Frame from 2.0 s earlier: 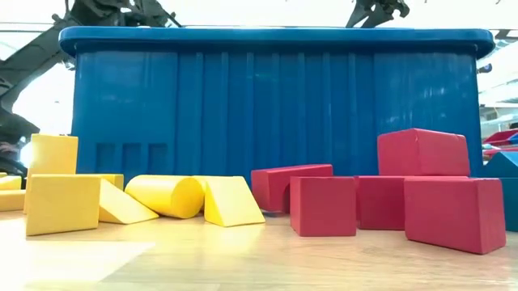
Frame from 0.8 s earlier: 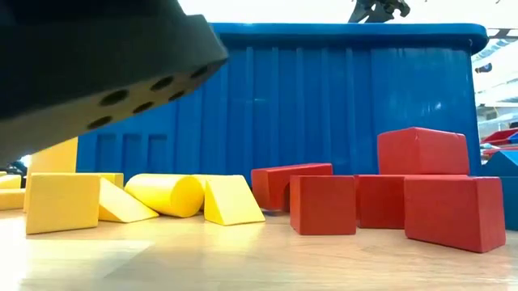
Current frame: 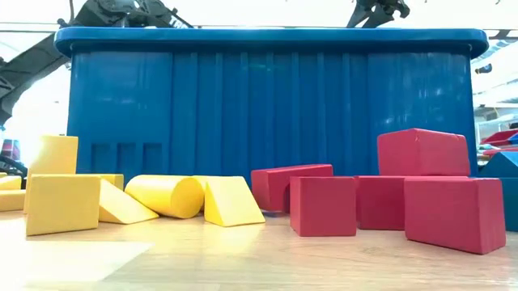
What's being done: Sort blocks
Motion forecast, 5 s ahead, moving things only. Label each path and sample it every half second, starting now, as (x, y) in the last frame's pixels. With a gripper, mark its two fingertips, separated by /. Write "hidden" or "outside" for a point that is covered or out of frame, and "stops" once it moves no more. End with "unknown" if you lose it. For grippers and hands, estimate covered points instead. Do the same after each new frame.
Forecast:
blue plastic bin: (271, 116) (271, 116) (277, 116) (288, 116) (298, 116) (300, 116) (300, 116) (300, 116) (316, 115) (332, 115) (342, 115)
left gripper: (158, 53)/(134, 53) (155, 33)/(138, 18) (177, 33)/(160, 16) (216, 46)/(194, 36) (255, 58)/(228, 57) (235, 53)/(206, 53) (231, 85)/(202, 85) (202, 93)/(178, 93) (221, 91)/(197, 91) (240, 90)/(215, 90) (251, 89)/(227, 89)
right gripper: (344, 31)/(356, 32) (347, 46)/(373, 50) (348, 54)/(380, 58) (348, 57)/(380, 60) (348, 60)/(380, 63) (348, 61)/(380, 63) (346, 65)/(379, 66) (346, 65)/(379, 66) (344, 72)/(373, 75) (341, 80)/(368, 84) (350, 96)/(374, 99)

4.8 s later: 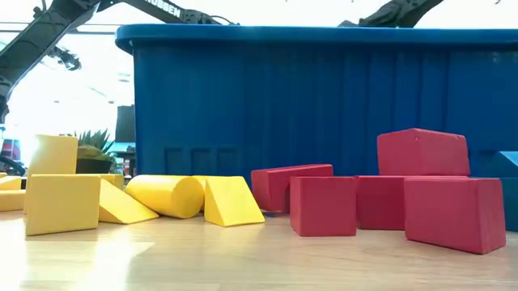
blue plastic bin: (342, 115) (342, 115) (343, 114) (348, 113) (351, 109) (351, 107) (354, 113) stops
left gripper: (251, 89)/(227, 89) (251, 89)/(227, 89) (253, 87)/(228, 87) (254, 86)/(230, 86) (256, 79)/(231, 79) (253, 74)/(228, 74) (254, 85)/(230, 85) stops
right gripper: (340, 85)/(364, 89) (364, 113)/(388, 113) (372, 109)/(397, 109) (384, 109)/(409, 109) (393, 101)/(417, 101) (393, 101)/(417, 101) (384, 109)/(409, 109) (372, 113)/(397, 113) (375, 110)/(398, 110) (378, 108)/(399, 108) (380, 105)/(401, 105)

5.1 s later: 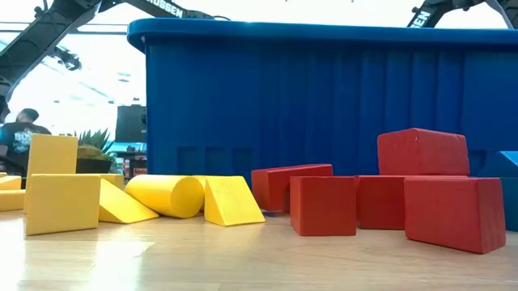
blue plastic bin: (355, 113) (355, 114) (341, 111) (341, 111) (341, 111) (341, 111) (341, 111) (343, 111) (347, 112) stops
red wedge block: hidden hidden hidden hidden hidden hidden (331, 126) (258, 195) (248, 206) (240, 215) (240, 215)
red cube block: (323, 206) (323, 206) (323, 206) (323, 206) (323, 206) (323, 206) (325, 208) (329, 211) (331, 211) stops
left gripper: (254, 87)/(230, 87) (251, 81)/(227, 81) (259, 53)/(231, 53) outside outside outside outside outside outside outside outside
right gripper: (380, 105)/(401, 105) (368, 101)/(388, 101) (352, 53)/(376, 53) (364, 36)/(384, 36) (369, 57)/(381, 46) (374, 77)/(378, 56) (366, 99)/(373, 58) (350, 113)/(368, 53) outside outside outside

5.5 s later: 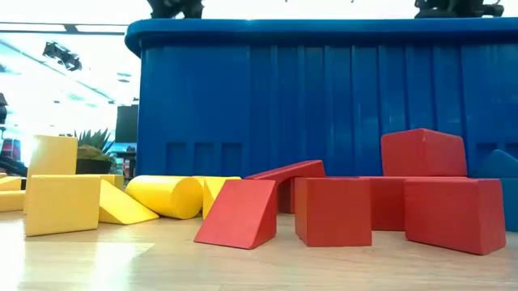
blue plastic bin: (351, 112) (351, 112) (350, 113) (349, 114) (340, 120) (321, 127) (311, 126) (304, 123) (298, 119) (294, 123) (292, 127)
left gripper: (193, 36)/(160, 36) (198, 57)/(158, 69) (195, 62)/(150, 78) (191, 68)/(143, 87) (197, 69)/(144, 77) (195, 75)/(152, 81) (191, 75)/(152, 81) (187, 72)/(151, 80) (183, 69)/(149, 79) outside outside
right gripper: (421, 49)/(478, 49) (421, 57)/(469, 61) (417, 57)/(468, 62) (414, 57)/(466, 64) (406, 76)/(452, 81) (392, 84)/(436, 89) (383, 86)/(428, 92) (376, 88)/(421, 94) (370, 90)/(414, 97) (380, 66)/(408, 67) (395, 35)/(402, 30)

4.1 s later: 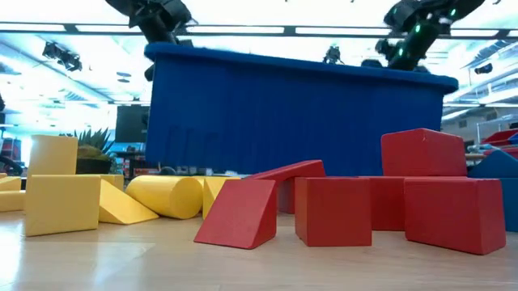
blue plastic bin: (296, 119) (294, 123) (292, 128) stops
left gripper: (182, 69)/(149, 78) outside outside outside (147, 19)/(162, 0) (142, 44)/(168, 0) (126, 52)/(157, 6) (112, 58)/(147, 13) (105, 66)/(142, 23) (107, 81)/(139, 36) (108, 95)/(136, 49)
right gripper: (368, 91)/(413, 97) (383, 60)/(407, 60) (398, 29)/(400, 22) (414, 14)/(401, 0) (431, 37)/(409, 0) (435, 54)/(410, 2) (433, 68)/(410, 16) (431, 76)/(410, 25) (431, 77)/(409, 27) (431, 79)/(408, 30) (431, 82)/(407, 34)

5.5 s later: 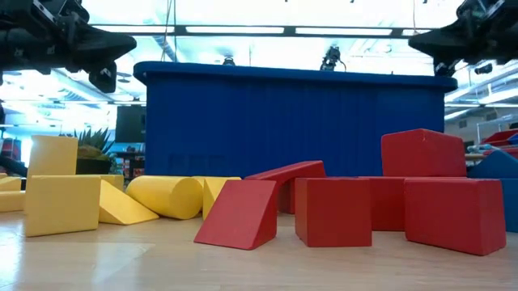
blue plastic bin: (295, 129) (300, 124) (290, 126) (269, 124) (268, 129) (267, 128) stops
left gripper: (109, 92)/(137, 43) (109, 93)/(138, 44) (109, 94)/(138, 47) (112, 79)/(134, 24) (109, 91)/(130, 41) (108, 96)/(130, 46) (107, 100)/(129, 51) stops
right gripper: (439, 84)/(408, 42) (452, 70)/(411, 33) (457, 99)/(411, 67) (431, 103)/(401, 61) (433, 115)/(400, 76) stops

